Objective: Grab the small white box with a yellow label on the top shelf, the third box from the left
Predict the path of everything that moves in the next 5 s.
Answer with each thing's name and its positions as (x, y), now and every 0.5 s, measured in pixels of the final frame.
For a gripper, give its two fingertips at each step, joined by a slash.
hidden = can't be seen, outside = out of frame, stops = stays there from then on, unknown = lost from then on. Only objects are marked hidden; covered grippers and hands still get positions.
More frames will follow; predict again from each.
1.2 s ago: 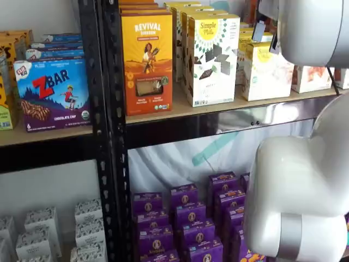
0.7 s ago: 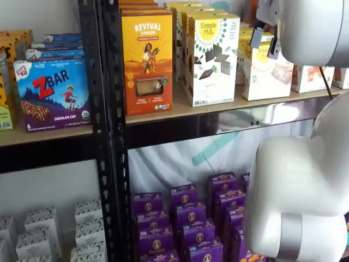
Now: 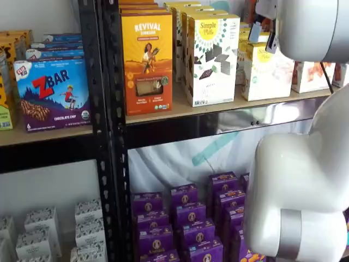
robot gripper: (252, 42)/(270, 53) (251, 40)/(265, 56) (255, 44)/(269, 60) (258, 47)/(273, 64) (257, 50)/(272, 67) (257, 52)/(271, 68) (257, 54)/(270, 70) (257, 56)/(269, 72) (259, 61)/(268, 72) (261, 65)/(267, 72) (262, 65)/(267, 72)

